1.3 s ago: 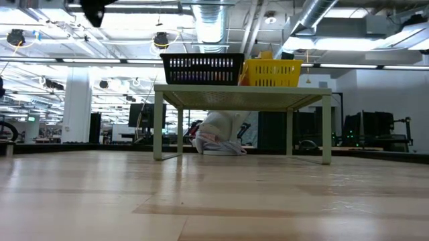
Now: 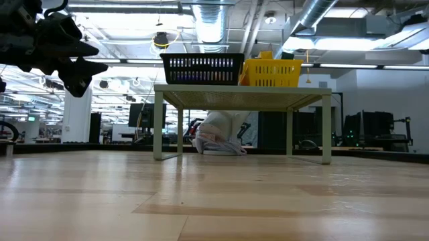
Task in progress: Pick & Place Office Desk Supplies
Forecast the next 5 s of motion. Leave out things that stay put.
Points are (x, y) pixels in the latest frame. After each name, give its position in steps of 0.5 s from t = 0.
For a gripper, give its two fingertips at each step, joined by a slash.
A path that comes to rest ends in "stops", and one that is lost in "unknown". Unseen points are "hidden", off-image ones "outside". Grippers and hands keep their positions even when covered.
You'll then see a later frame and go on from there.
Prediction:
left gripper: (108, 67)/(99, 51) (108, 75)/(99, 59) (108, 82)/(100, 67) stops
right gripper: outside outside outside (353, 10)/(363, 1) (349, 33)/(357, 24) (343, 51)/(350, 44) (341, 56)/(348, 49) stops

